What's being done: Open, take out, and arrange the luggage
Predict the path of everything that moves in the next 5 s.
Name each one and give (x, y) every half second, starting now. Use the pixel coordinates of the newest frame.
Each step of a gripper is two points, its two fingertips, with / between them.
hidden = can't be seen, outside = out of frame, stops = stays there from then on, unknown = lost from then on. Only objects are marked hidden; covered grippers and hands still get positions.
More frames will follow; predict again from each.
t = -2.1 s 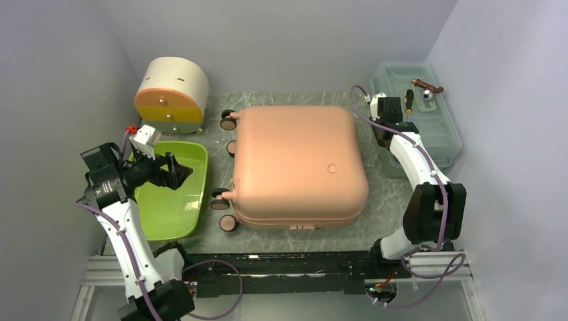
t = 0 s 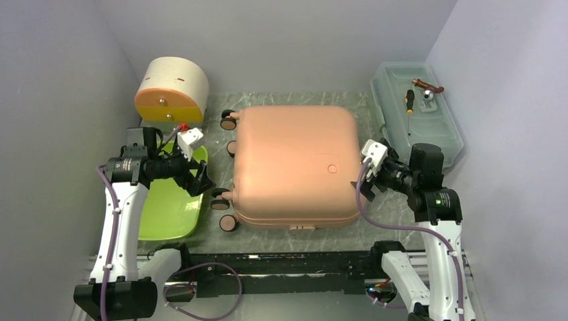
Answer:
pink hard-shell suitcase: (296, 167) (296, 167) (296, 167) (293, 158) (296, 145) (301, 138) stops
robot's left gripper: (200, 166)/(215, 184) (205, 172)/(219, 190) (214, 179)/(226, 197) (231, 192)/(238, 212) (255, 198)/(257, 217) (290, 192)/(289, 208) (249, 123)/(263, 139) (230, 94)/(251, 106) (229, 94)/(249, 104) (229, 95)/(249, 109) (225, 96)/(244, 109)
robot's right gripper: (351, 183)/(366, 156) (350, 201)/(361, 173) (349, 204)/(361, 176) (349, 194)/(366, 172) (363, 156)/(388, 144) (367, 135)/(392, 126) (365, 130)/(393, 122) (379, 123)/(395, 121) (378, 124)/(384, 123) (376, 113)/(381, 113) (375, 109)/(380, 108)

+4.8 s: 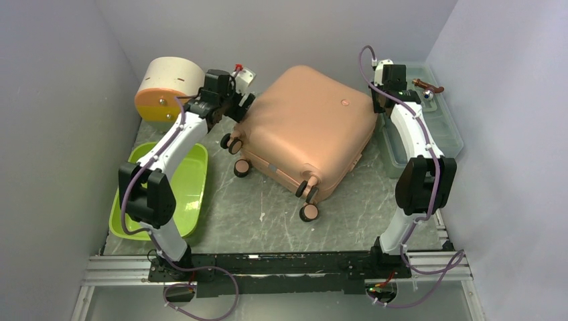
lime green plastic tray: (161, 190) (161, 190) (161, 190) (161, 190) (160, 190) (151, 191) (145, 192) stops
robot's left gripper: (224, 98)/(244, 112) (225, 95)/(243, 109) (222, 111)/(238, 126) (222, 131)/(237, 146) (229, 155)/(244, 171) (195, 185)/(209, 202) (199, 169)/(215, 187) (211, 94)/(226, 112) (193, 83)/(207, 99) (185, 80)/(199, 96) (209, 77)/(229, 94)
robot's right gripper: (375, 107)/(380, 106) (376, 117)/(381, 116) (366, 102)/(371, 101) (350, 91)/(356, 89) (301, 108)/(312, 99) (322, 125)/(336, 112) (321, 137)/(335, 122) (323, 140)/(338, 125) (323, 143)/(338, 128) (324, 143)/(339, 128) (342, 151)/(362, 133)

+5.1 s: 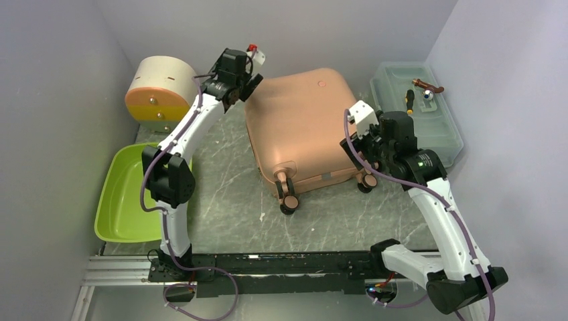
pink hard-shell suitcase: (311, 132) (311, 132) (309, 131) (299, 125) (290, 118) stops
robot's left gripper: (219, 71)/(240, 87) (230, 57)/(253, 70) (237, 63)/(259, 73) (211, 76)/(234, 85) (204, 110)/(226, 120) (238, 149)/(250, 162) (257, 166)/(261, 181) (264, 170)/(267, 184) (266, 171)/(268, 183) (263, 167)/(267, 175) (264, 168)/(267, 173)
robot's right gripper: (352, 153)/(374, 135) (365, 161)/(386, 147) (362, 161)/(376, 146) (357, 143)/(366, 125) (349, 126)/(359, 105) (343, 140)/(363, 117) (326, 167)/(341, 145) (325, 169)/(339, 147) stops

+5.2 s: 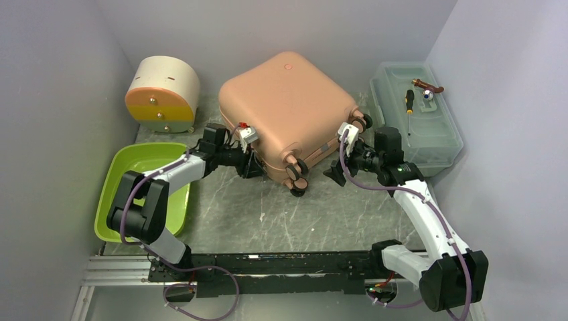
robot's left gripper: (265, 168)/(268, 174) (266, 168)/(267, 170) (267, 169)/(267, 169) (273, 173)/(273, 173) (282, 178)/(282, 178) (301, 179)/(301, 179) (314, 191)/(316, 199) (287, 126)/(292, 145) (220, 90)/(240, 95) (217, 87)/(235, 90) (223, 94)/(239, 98)
robot's right gripper: (324, 172)/(336, 150) (323, 173)/(336, 151) (324, 169)/(338, 149) (324, 139)/(342, 125) (322, 144)/(338, 135) (322, 146)/(338, 138) (322, 151)/(337, 137) (316, 193)/(325, 173) (297, 201)/(301, 177) (292, 197)/(299, 176) (301, 179)/(309, 165)

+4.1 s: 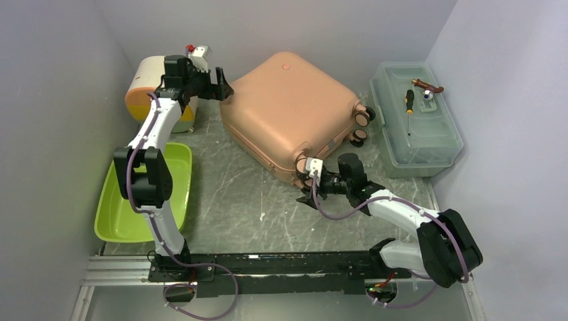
pink hard-shell suitcase: (292, 118) (292, 118) (293, 118) (292, 116) (292, 116) (291, 117) (290, 118) (290, 118) (286, 124) (282, 130) (281, 130)
robot's left gripper: (214, 88)/(234, 91) (220, 89)/(238, 92) (222, 96)/(239, 100) (221, 105)/(238, 109) (224, 109)/(240, 111) (223, 105)/(237, 103) (224, 59)/(240, 64) (232, 81)/(245, 83) (226, 95)/(239, 98) (218, 108)/(234, 111) (236, 100)/(251, 110)
robot's right gripper: (295, 200)/(300, 177) (293, 194)/(300, 175) (302, 175)/(311, 162) (299, 169)/(306, 159) (300, 169)/(307, 158) (323, 134)/(338, 120) (326, 102)/(341, 93) (336, 93)/(351, 93) (332, 98)/(344, 95) (325, 107)/(339, 97) (331, 191)/(343, 169)

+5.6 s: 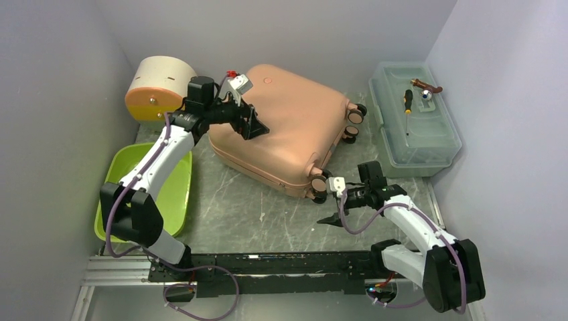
pink hard-shell suitcase: (281, 130) (279, 123) (279, 121) (280, 121) stops
robot's right gripper: (317, 222)/(313, 196) (308, 202)/(312, 183) (319, 177)/(330, 160) (320, 184)/(327, 170) (322, 207)/(324, 189) (327, 223)/(323, 202) (320, 191)/(323, 172) (324, 174)/(330, 158) (327, 175)/(334, 160) (325, 171)/(331, 158) (323, 167)/(328, 157)

